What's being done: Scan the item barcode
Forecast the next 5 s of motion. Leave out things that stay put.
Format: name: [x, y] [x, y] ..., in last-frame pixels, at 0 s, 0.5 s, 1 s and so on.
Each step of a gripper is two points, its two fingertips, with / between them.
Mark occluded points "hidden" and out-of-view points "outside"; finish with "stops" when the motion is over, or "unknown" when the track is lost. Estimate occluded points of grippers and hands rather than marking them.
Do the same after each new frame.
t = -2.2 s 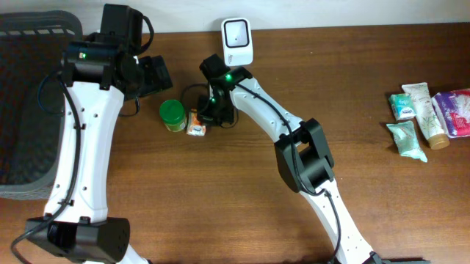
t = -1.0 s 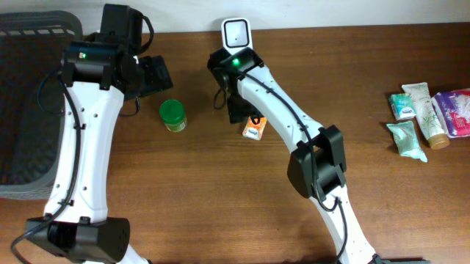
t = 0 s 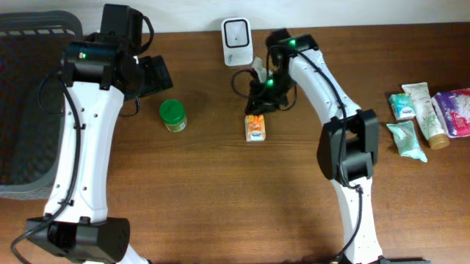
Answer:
small orange tissue pack: [255, 128] [256, 128] [242, 128] [229, 134] [224, 139] [224, 139] [241, 127] [258, 127] [259, 97] hidden hidden
robot's right gripper: [246, 114]/[251, 115] [245, 132]/[257, 128] [234, 110]/[234, 110] [270, 117]/[280, 122] [218, 130]/[232, 128] [214, 141]/[226, 137] [243, 109]/[243, 109] [287, 113]/[293, 117] [265, 130]/[266, 130] [248, 29]/[248, 29] [321, 38]/[321, 38]

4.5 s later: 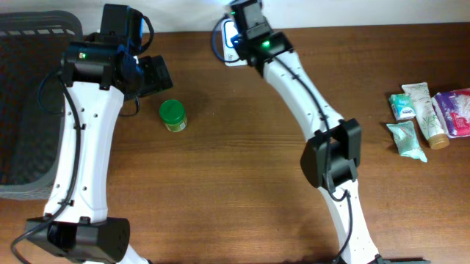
green-lidded jar: [173, 115] [173, 115] [173, 115] [173, 115] [173, 115] [173, 115] [172, 116] [178, 115] [185, 121] [187, 124] [192, 128]
robot's right gripper: [248, 29]/[248, 29] [321, 38]/[321, 38] [431, 97]/[439, 98] [345, 70]/[379, 75] [188, 77]/[215, 71] [180, 106]/[197, 107] [179, 108]/[185, 109] [184, 111]/[184, 111] [207, 112]/[225, 112] [179, 110]/[209, 108] [173, 122]/[199, 119]

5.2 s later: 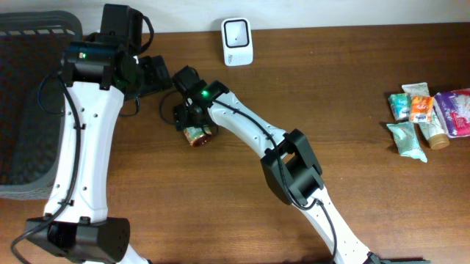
green-lidded jar: [195, 131] [201, 131] [207, 132] [208, 130] [209, 116] [216, 104] [222, 104] [236, 102] [250, 100] [257, 95] [255, 88]
robot's right gripper: [180, 125]/[203, 121] [211, 107]/[241, 109] [209, 120]/[235, 111] [205, 145]/[222, 122] [216, 124]/[244, 113] [196, 98]/[229, 98] [199, 109]/[228, 110] [206, 113]/[227, 115] [229, 104]/[252, 104] [248, 96]/[270, 97] [240, 78]/[259, 77]

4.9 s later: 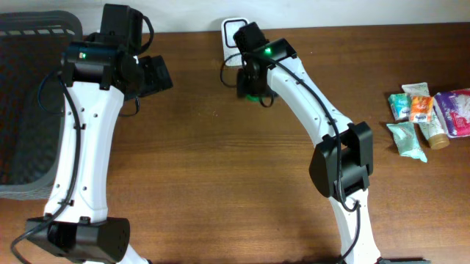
green-lidded jar: [255, 88] hidden hidden hidden [393, 76] [395, 81] stops
robot's right gripper: [244, 89]/[262, 89] [228, 18]/[248, 17] [231, 22]/[248, 20] [389, 47]/[408, 53] [387, 67]/[404, 78] [395, 68]/[419, 85] [403, 92]/[448, 112] [359, 210]/[404, 218] [335, 175]/[375, 168] [319, 166]/[357, 153] [332, 160]/[370, 156]

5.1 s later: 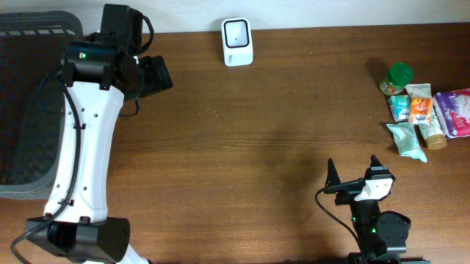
robot's left gripper: [121, 95]/[161, 80] [121, 95]/[161, 80] [121, 107]/[164, 101] [152, 155]/[189, 162] [139, 165]/[177, 170] [117, 168]/[157, 167] stops

